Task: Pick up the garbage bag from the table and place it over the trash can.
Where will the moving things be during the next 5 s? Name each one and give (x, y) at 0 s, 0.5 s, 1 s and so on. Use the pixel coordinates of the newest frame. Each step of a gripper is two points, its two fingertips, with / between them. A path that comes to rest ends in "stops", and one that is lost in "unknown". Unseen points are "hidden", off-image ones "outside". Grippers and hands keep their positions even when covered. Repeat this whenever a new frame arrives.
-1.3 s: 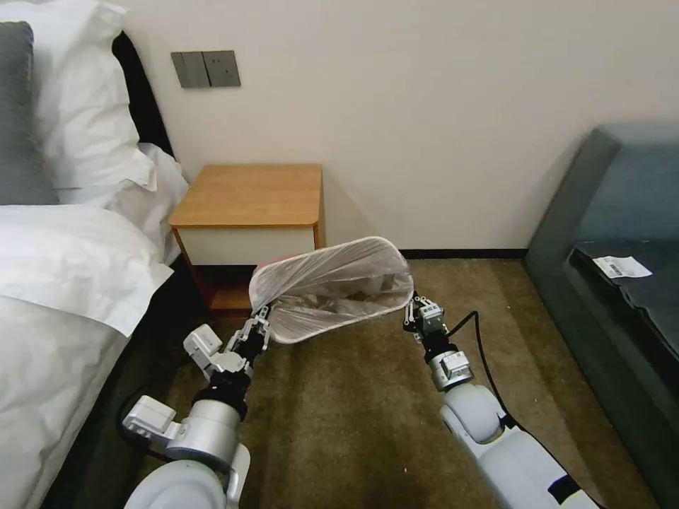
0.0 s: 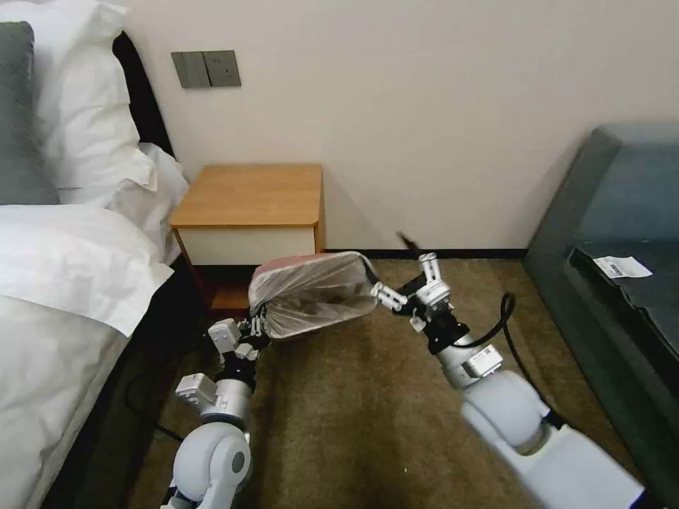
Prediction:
beige trash can: (313, 296) (316, 301) (320, 304) (321, 305) (321, 304) (318, 307) (316, 310) (313, 308) (321, 326) (335, 355) (338, 365)
translucent garbage bag: (313, 294) (315, 298) (319, 302) (320, 303) (320, 302) (317, 305) (315, 308) (312, 306) (321, 325) (335, 353) (338, 363)
robot's left gripper: (257, 298)/(262, 297) (263, 299)/(268, 299) (265, 295)/(271, 295) (267, 295)/(272, 295) (264, 291)/(269, 291) (261, 300)/(267, 300) (258, 300)/(264, 300) (254, 299)/(260, 299) (262, 321)/(267, 319) (281, 342)/(285, 341) (282, 349)/(286, 348)
robot's right gripper: (400, 237)/(363, 260) (339, 298)/(336, 307) (327, 308)/(327, 308) (303, 296)/(303, 296) (301, 298)/(301, 298) (304, 294)/(304, 295) (300, 295)/(300, 296) (283, 296)/(283, 296) (321, 278)/(321, 278) (384, 250)/(367, 261) (390, 263)/(350, 287)

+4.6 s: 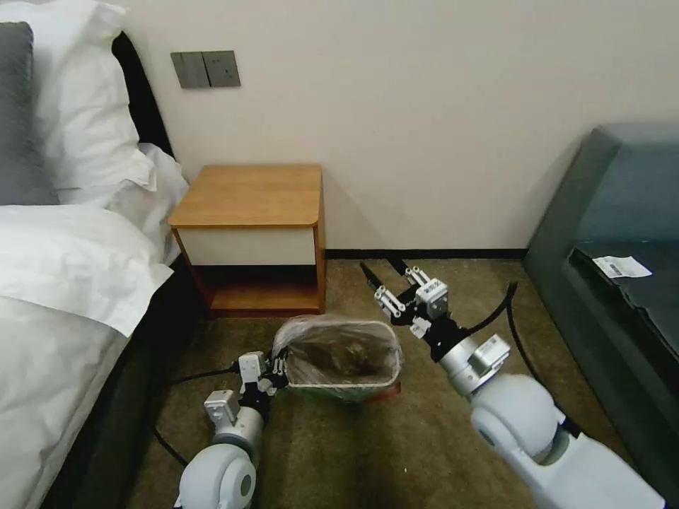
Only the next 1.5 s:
robot's left gripper: (280, 344)/(285, 343) (282, 351)/(287, 350) (272, 350)/(298, 347) (259, 352)/(299, 346)
robot's right gripper: (386, 254)/(365, 267) (391, 263)/(348, 290) (390, 267)/(346, 294) (387, 268)/(344, 295)

